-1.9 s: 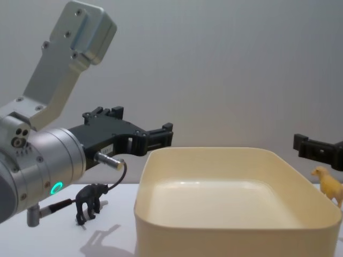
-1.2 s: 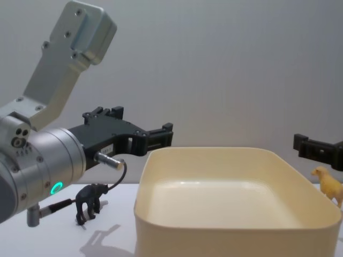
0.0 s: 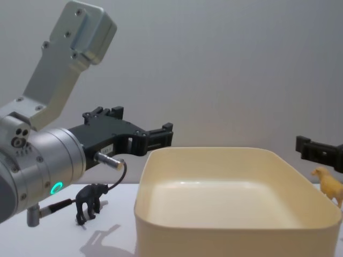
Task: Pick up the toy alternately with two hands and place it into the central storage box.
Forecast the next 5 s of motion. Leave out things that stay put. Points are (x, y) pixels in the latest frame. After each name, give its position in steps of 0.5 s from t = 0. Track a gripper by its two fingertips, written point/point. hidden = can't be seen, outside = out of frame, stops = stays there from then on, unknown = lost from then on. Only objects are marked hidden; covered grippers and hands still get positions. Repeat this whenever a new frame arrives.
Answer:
orange striped toy tiger: hidden hidden hidden hidden hidden hidden hidden hidden hidden (258, 138) (249, 178)
right gripper: (299, 144)/(342, 146) outside outside outside outside outside outside outside outside (253, 114)/(273, 109) (267, 114)/(298, 108)

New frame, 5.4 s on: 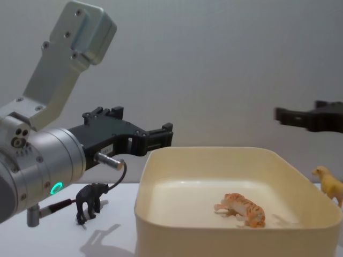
orange striped toy tiger: (243, 209) (243, 209) (243, 209) (243, 209) (243, 209) (243, 209) (243, 209) (243, 209) (243, 209) (236, 210) (235, 210)
yellow toy animal: (333, 185) (333, 185) (333, 185) (333, 185) (326, 185) (323, 183) (334, 159) (320, 125) (270, 127) (261, 184) (262, 196)
right gripper: (278, 115)/(318, 107) (327, 148)/(339, 141) (335, 180)/(342, 173) (326, 196)/(342, 188) (320, 198)/(338, 191) (320, 196)/(335, 190) (327, 172)/(341, 168) (311, 138)/(324, 135) (260, 127)/(276, 123) (226, 127)/(253, 122) (252, 119)/(285, 113)

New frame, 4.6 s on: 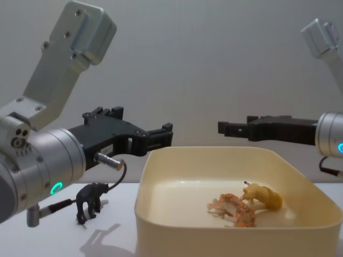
black toy panther: (91, 200) (91, 200) (91, 200) (91, 200) (91, 200) (91, 200) (91, 200) (91, 200) (98, 182) (105, 164) (121, 159)
left gripper: (120, 113)/(169, 132) (120, 113)/(169, 132) (113, 119)/(162, 133) (106, 125)/(154, 133) (98, 141)/(146, 146) (82, 159)/(130, 164) (72, 174)/(117, 180) (67, 186)/(109, 192) (84, 172)/(114, 176) (101, 158)/(120, 161) (123, 145)/(135, 148)
right gripper: (221, 127)/(250, 122) (259, 117)/(294, 111) (273, 113)/(309, 107) (287, 108)/(324, 103) (295, 106)/(333, 101) stops

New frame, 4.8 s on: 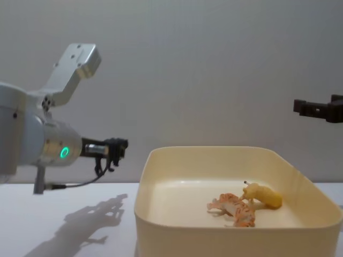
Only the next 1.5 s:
black toy panther: (110, 154) (139, 168) (167, 182) (184, 190)
left gripper: (111, 149)/(123, 152) (140, 139)/(154, 142) (170, 129)/(185, 133) (188, 123)/(204, 127)

